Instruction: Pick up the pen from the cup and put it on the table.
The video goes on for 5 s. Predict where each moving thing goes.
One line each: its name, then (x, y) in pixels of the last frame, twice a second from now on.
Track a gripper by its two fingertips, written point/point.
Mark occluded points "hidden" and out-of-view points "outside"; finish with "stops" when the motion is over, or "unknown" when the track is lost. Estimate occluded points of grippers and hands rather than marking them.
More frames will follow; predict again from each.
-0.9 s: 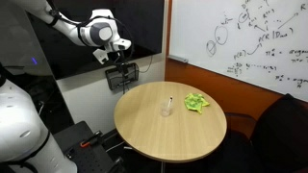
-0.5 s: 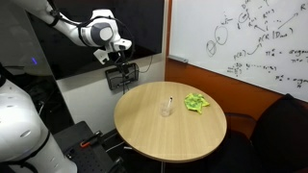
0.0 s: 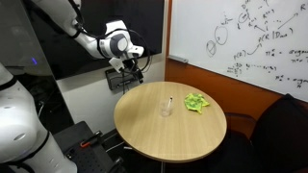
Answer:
gripper: (142, 82)/(135, 76) (156, 89)/(150, 84) (163, 97)/(158, 91) (165, 101)/(162, 97) (166, 104)/(165, 103) (167, 104)/(166, 103) (168, 107)/(167, 105) (168, 106)/(167, 104) (169, 104)/(169, 104) (168, 102)/(168, 102) (171, 105)/(168, 102)

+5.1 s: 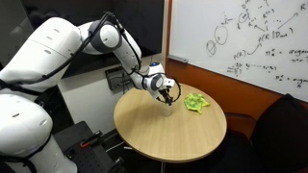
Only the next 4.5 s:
white pen with black cap: (169, 105) (169, 105) (169, 105) (169, 99) (168, 93) (159, 99) (155, 111) (156, 122) (159, 128) (160, 130)
gripper: (171, 105)/(168, 102) (171, 104)/(170, 102) (171, 104)/(170, 103) (171, 101)/(170, 100) (170, 91)/(169, 90) (160, 95)/(160, 94) (152, 110)/(152, 109) (155, 122)/(154, 120) (163, 122)/(161, 116) (167, 105)/(163, 96)

